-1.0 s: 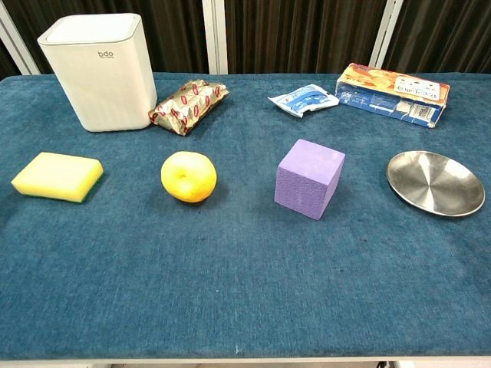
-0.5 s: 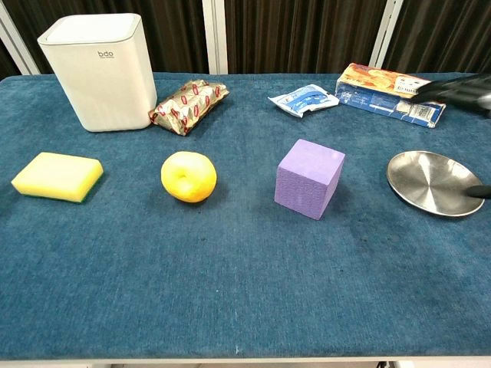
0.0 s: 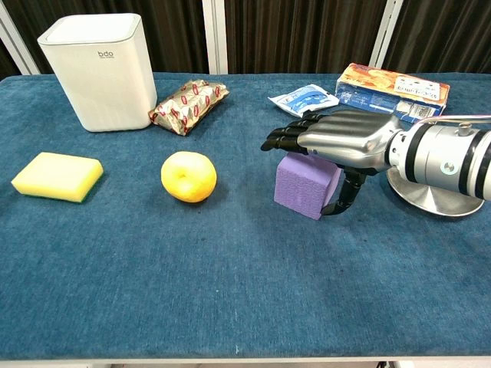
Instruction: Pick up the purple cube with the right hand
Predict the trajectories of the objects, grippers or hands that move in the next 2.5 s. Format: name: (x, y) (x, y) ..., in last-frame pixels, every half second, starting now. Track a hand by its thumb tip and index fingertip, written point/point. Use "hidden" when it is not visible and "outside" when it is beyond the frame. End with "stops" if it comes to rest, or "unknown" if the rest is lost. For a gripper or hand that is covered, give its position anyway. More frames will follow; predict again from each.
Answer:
purple cube: (309, 179) (305, 153) (359, 122) (388, 122) (398, 127) (398, 127)
right robot hand: (323, 212)/(263, 148) (318, 177)/(282, 129) (369, 144)/(343, 98) (396, 141)/(372, 94) (407, 142)/(372, 80) outside

